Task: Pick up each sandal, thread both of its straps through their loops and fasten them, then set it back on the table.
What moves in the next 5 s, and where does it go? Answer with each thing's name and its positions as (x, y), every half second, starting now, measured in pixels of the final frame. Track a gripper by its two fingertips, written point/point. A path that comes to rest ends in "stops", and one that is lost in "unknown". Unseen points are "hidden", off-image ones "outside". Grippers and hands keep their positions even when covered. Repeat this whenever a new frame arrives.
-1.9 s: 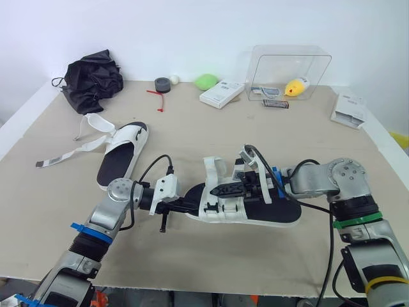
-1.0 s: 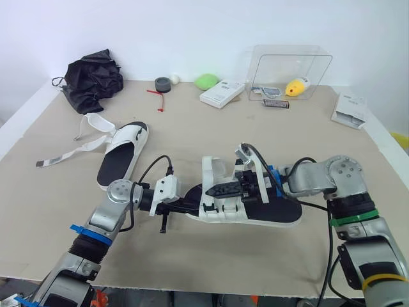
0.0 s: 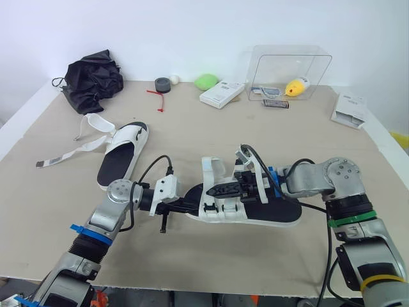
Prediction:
right gripper: (206, 193)/(208, 194) (208, 194)/(210, 195) (213, 196)/(215, 197) (212, 203)/(213, 205) (209, 211)/(211, 211) (212, 226)/(217, 220) (220, 250)/(231, 234) (212, 236)/(228, 222) (204, 222)/(222, 210) (207, 224)/(224, 213) (203, 222)/(216, 214)

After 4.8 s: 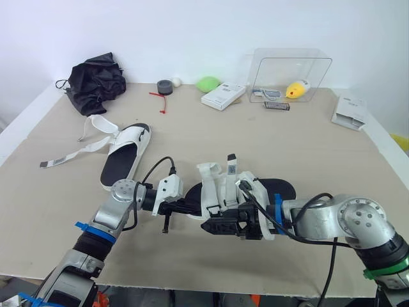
white and black strap sandal: (239, 198) (238, 197) (239, 198) (240, 198) (241, 199) (243, 200) (245, 201) (248, 201) (257, 194) (256, 195) (249, 196)
left gripper: (208, 207)/(206, 211) (207, 207)/(206, 211) (208, 207)/(206, 211) (208, 208)/(207, 212) (209, 208)/(207, 212) (209, 209)/(208, 213) (210, 210)/(209, 214) (213, 204)/(212, 208) (214, 181)/(213, 184) (186, 181)/(185, 183) (182, 177)/(181, 179)
right gripper: (201, 226)/(219, 214) (207, 216)/(211, 214) (206, 228)/(210, 224) (205, 204)/(209, 202) (204, 180)/(209, 180) (214, 155)/(219, 158) (230, 130)/(236, 135) (248, 133)/(253, 133) (264, 225)/(267, 196) (251, 224)/(261, 201) (242, 208)/(251, 198)

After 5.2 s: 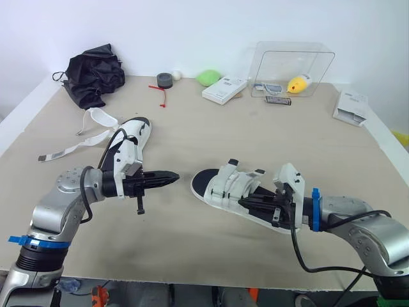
white and black strap sandal: (246, 196) (334, 138) (313, 153) (308, 152) stops
left gripper: (180, 175)/(179, 177) (178, 177)/(178, 178) (185, 172)/(184, 174) (174, 160)/(173, 162) (144, 162)/(143, 164) (132, 163)/(132, 166) (136, 156)/(137, 158) (135, 148)/(141, 151) (124, 140)/(145, 146) (131, 133)/(153, 140) (135, 131)/(151, 136)
right gripper: (238, 202)/(247, 196) (321, 130)/(327, 127) (300, 139)/(307, 136) (277, 151)/(300, 142) (237, 174)/(254, 160) (211, 183)/(226, 166) (207, 180)/(222, 162) (203, 178)/(219, 160) (202, 179)/(217, 160) (199, 175)/(214, 156) (196, 172)/(212, 152)

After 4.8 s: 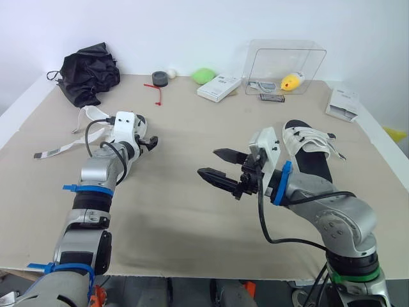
white and black strap sandal: (121, 147) (122, 147) (149, 169) (183, 196) (189, 196) stops
left gripper: (134, 131)/(157, 138) (135, 131)/(142, 134) (159, 164)/(163, 168) (188, 206)/(192, 212) (195, 207)/(200, 212) (195, 207)/(201, 213) (195, 207)/(201, 213) (196, 207)/(201, 213) (196, 207)/(201, 213) (191, 201)/(197, 217) (179, 192)/(183, 215)
right gripper: (197, 171)/(213, 151) (194, 173)/(210, 153) (213, 187)/(226, 166) (238, 204)/(245, 182) (242, 202)/(249, 182) (238, 206)/(243, 193) (226, 198)/(227, 194) (217, 198)/(218, 195) (214, 201)/(214, 198) stops

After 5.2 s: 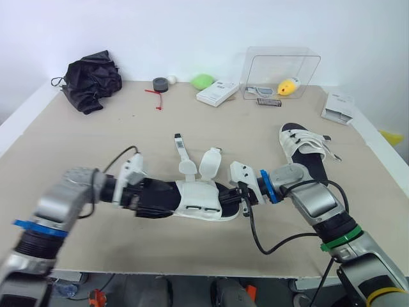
left gripper: (173, 188)/(174, 213) (190, 150)/(185, 153) (173, 134)/(163, 144) (179, 142)/(168, 156) (191, 141)/(180, 155) (196, 137)/(188, 147) (196, 134)/(194, 136) (208, 181)/(206, 184) (194, 205)/(192, 209) (189, 216)/(190, 225) (184, 226)/(187, 242)

